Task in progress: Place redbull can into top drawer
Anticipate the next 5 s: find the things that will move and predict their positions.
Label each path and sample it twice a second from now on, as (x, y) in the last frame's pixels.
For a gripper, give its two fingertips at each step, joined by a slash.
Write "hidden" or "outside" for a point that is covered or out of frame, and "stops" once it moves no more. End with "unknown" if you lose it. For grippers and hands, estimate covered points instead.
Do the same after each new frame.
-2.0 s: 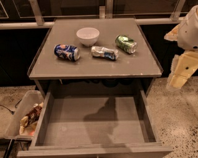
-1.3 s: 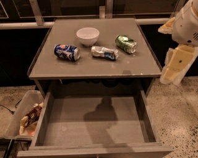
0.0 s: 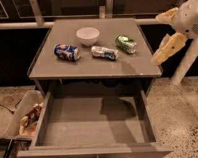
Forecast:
robot gripper: (153, 63)/(156, 18) (141, 61)/(140, 19) (124, 61)/(119, 22) (113, 62)/(108, 26) (106, 66)/(101, 33) (104, 67)/(102, 37) (102, 66)/(103, 39) (101, 63)/(101, 45) (101, 59)/(100, 49) stops

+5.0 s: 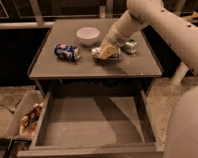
silver Red Bull can: (106, 53) (110, 56) (114, 60) (118, 67) (123, 76) (123, 76) (118, 80) (109, 82) (100, 82) (110, 86) (116, 88)
robot gripper: (101, 58)/(100, 48) (104, 61)/(104, 50) (107, 64)/(107, 52) (111, 72)/(112, 59) (116, 81)/(119, 66) (115, 80)/(118, 67) (111, 83)/(117, 71) (104, 83)/(111, 73) (96, 83)/(105, 73) (102, 88)/(109, 77) (106, 91)/(113, 79)

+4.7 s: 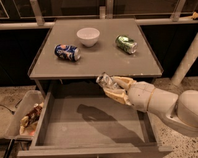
silver Red Bull can: (114, 87) (117, 88) (121, 89) (112, 94) (104, 102) (99, 112) (99, 115) (99, 115) (98, 115) (98, 115) (98, 116)
robot gripper: (104, 90)/(111, 78) (108, 92)/(114, 79) (112, 94)/(117, 80) (104, 100)/(107, 86) (97, 109)/(99, 95) (92, 119)/(93, 105) (92, 121)/(94, 109) (92, 121)/(95, 109) (92, 120)/(95, 108) (92, 121)/(95, 108) (92, 123)/(95, 107)

